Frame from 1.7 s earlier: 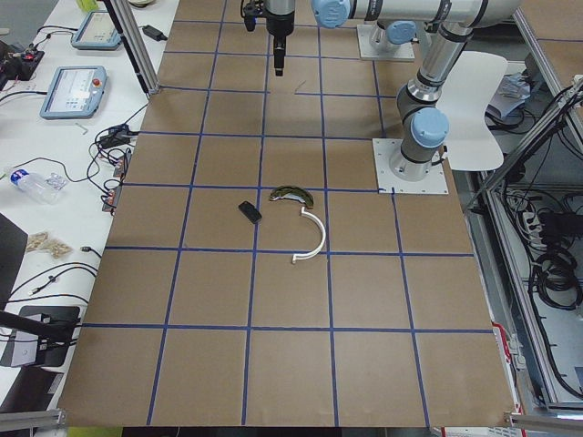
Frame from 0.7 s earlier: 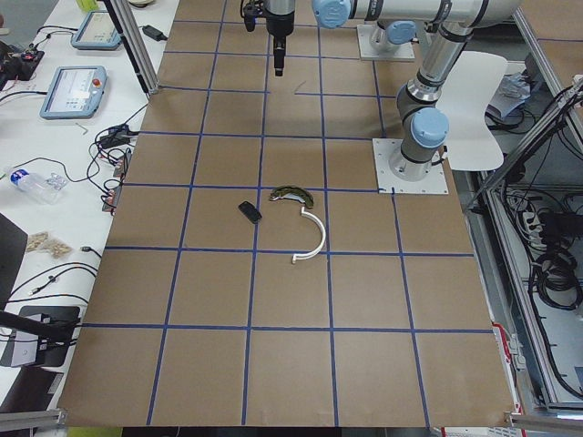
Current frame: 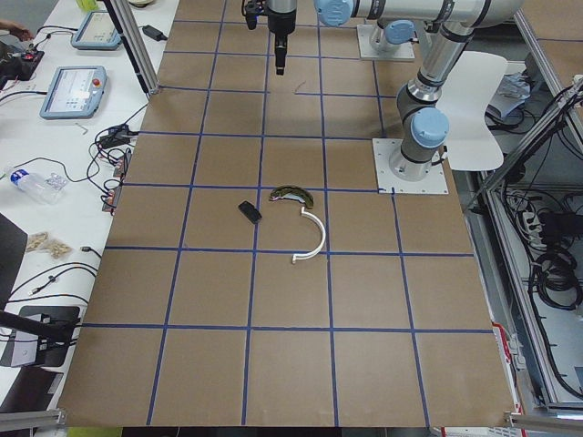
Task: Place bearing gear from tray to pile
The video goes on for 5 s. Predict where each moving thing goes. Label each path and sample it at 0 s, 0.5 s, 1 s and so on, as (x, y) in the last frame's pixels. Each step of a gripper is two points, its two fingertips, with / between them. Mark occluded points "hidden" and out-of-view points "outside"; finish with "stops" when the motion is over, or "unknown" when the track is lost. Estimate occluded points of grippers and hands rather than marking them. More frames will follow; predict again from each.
robot's right gripper: outside outside outside outside outside outside outside outside outside (266, 3)/outside (269, 56)/(270, 52)

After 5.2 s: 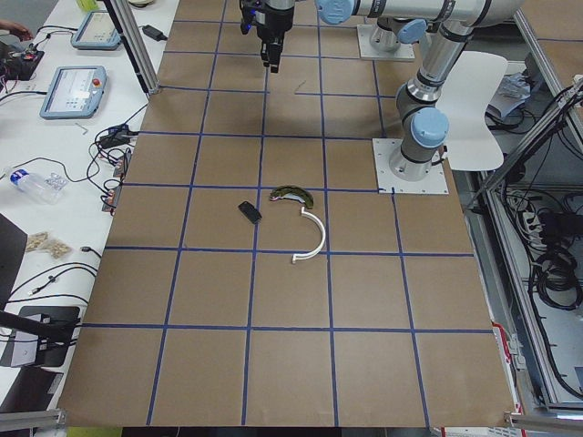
small black bearing gear: (266, 66) (268, 81) (271, 96) (271, 96) (271, 96) (271, 96) (271, 96) (271, 96) (271, 96) (266, 100) (259, 104)
robot's left gripper: (275, 74)/(278, 55) (275, 73)/(278, 55) (276, 73)/(280, 55) (274, 75)/(276, 57) (268, 82)/(269, 63) (264, 81)/(264, 64) (263, 100)/(261, 83) (266, 104)/(264, 89) (270, 104)/(269, 91) (270, 103)/(270, 96) (263, 103)/(263, 99)
robot's right gripper: (270, 70)/(271, 67) (273, 93)/(275, 90) (266, 77)/(269, 66) (264, 18)/(266, 6) outside outside outside outside outside stops

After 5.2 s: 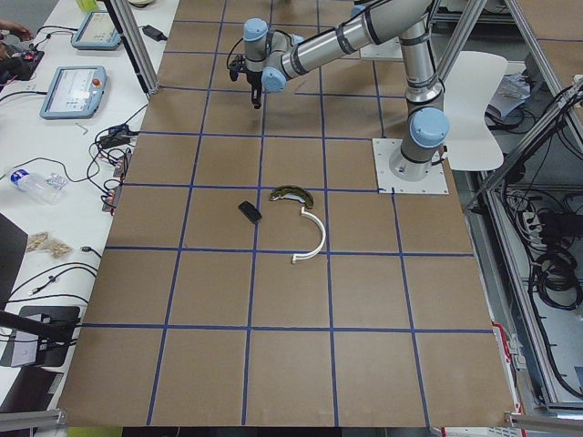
small black bearing gear: (257, 106) (252, 151) (254, 178) (260, 193) stops
small black bearing gear: hidden hidden hidden (270, 42) hidden hidden hidden (271, 101) stops
robot's left gripper: (258, 109)/(258, 105) (251, 154)/(253, 150) (255, 185)/(257, 180) (254, 188)/(258, 177) (253, 162)/(261, 143) (260, 133)/(267, 114) (264, 125)/(269, 106) (267, 107)/(269, 89) (268, 101)/(268, 85) (270, 108)/(270, 95) (271, 107)/(271, 101)
robot's right gripper: outside outside outside (271, 41)/(271, 38) (273, 84)/(274, 81) (270, 99)/(271, 95) (254, 71)/(258, 59) (253, 9)/outside outside outside outside

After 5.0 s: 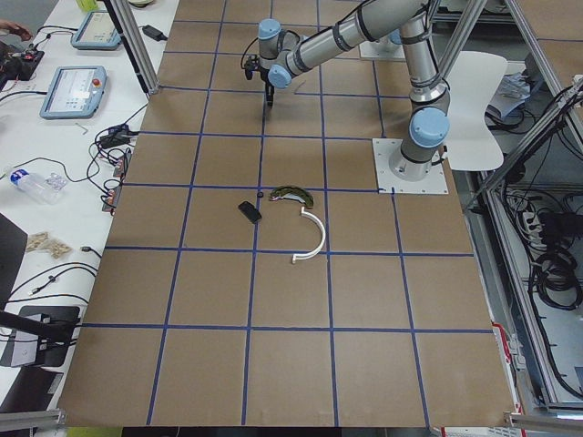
small black bearing gear: (271, 101) (261, 125) (252, 148) (251, 173) (252, 197) (253, 215) stops
robot's left gripper: (270, 106)/(271, 101) (263, 106)/(263, 102) (252, 145)/(253, 140) (257, 198)/(258, 192) (257, 219)/(259, 214) (256, 219)/(257, 213) (254, 217)/(256, 206) (240, 170)/(245, 150) (244, 89)/(250, 72) (254, 61)/(262, 44) (246, 53)/(254, 37)

